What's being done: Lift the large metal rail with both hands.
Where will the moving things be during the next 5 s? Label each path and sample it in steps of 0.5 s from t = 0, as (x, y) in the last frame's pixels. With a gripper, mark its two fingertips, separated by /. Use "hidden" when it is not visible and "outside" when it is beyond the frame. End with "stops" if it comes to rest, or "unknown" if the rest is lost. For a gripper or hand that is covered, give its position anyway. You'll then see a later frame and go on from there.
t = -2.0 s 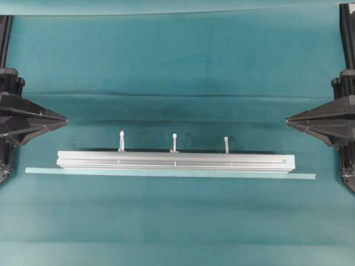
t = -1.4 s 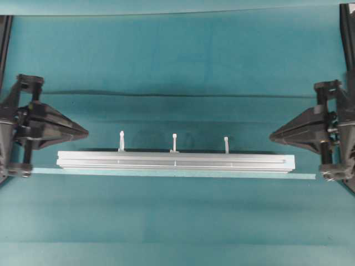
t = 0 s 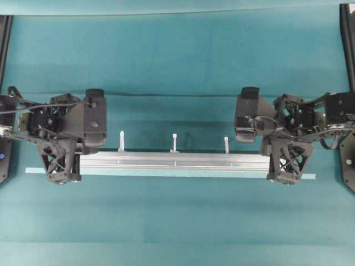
silver aluminium rail: (176, 162) (176, 162) (176, 162) (176, 162) (176, 162) (176, 162) (176, 162) (176, 160) (179, 152) (178, 141) (178, 128)
left gripper: (93, 126)/(91, 165) (99, 128)/(97, 167) (109, 135)/(108, 170) (114, 141)/(113, 174) (118, 146)/(116, 176) (118, 151)/(117, 171) (119, 153)/(118, 169) (118, 151)/(118, 168) (115, 142)/(115, 160) (106, 128)/(106, 149) (98, 113)/(97, 137)
right gripper: (258, 128)/(258, 163) (254, 129)/(254, 166) (249, 135)/(248, 169) (242, 142)/(241, 174) (236, 150)/(235, 180) (238, 152)/(237, 177) (237, 155)/(236, 172) (238, 153)/(238, 169) (245, 142)/(245, 160) (256, 130)/(255, 150) (266, 116)/(266, 140)

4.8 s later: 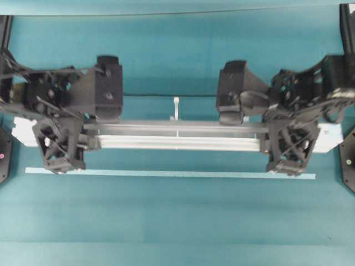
silver aluminium rail: (177, 135) (179, 119) (179, 110) (178, 107) (180, 109) (179, 124) (178, 142) (177, 150) (175, 157) (176, 162) (174, 163)
left gripper: (101, 121)/(101, 144) (93, 102)/(93, 128) (92, 93)/(91, 121) (92, 89)/(91, 117) (95, 91)/(95, 118) (104, 109)/(104, 132) (115, 130)/(114, 149) (117, 140)/(116, 158) (119, 148)/(118, 165) (121, 153)/(120, 169) (120, 154)/(119, 170)
right gripper: (260, 123)/(260, 146) (274, 106)/(274, 132) (277, 97)/(276, 124) (276, 93)/(276, 121) (275, 96)/(275, 123) (263, 113)/(263, 137) (249, 134)/(248, 153) (244, 142)/(244, 160) (239, 149)/(239, 166) (238, 154)/(237, 171) (236, 156)/(235, 173)

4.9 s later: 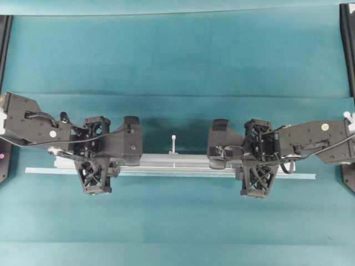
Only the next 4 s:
left gripper: (120, 155)/(119, 171) (120, 153)/(120, 170) (121, 152)/(120, 168) (121, 152)/(121, 168) (121, 150)/(121, 172) (121, 146)/(120, 177) (117, 145)/(116, 176) (108, 137)/(107, 170) (96, 127)/(95, 158)
right gripper: (236, 156)/(235, 173) (236, 155)/(235, 171) (235, 153)/(235, 170) (236, 152)/(235, 169) (236, 152)/(235, 169) (237, 150)/(236, 171) (238, 143)/(237, 174) (237, 125)/(234, 157) (252, 112)/(246, 144)

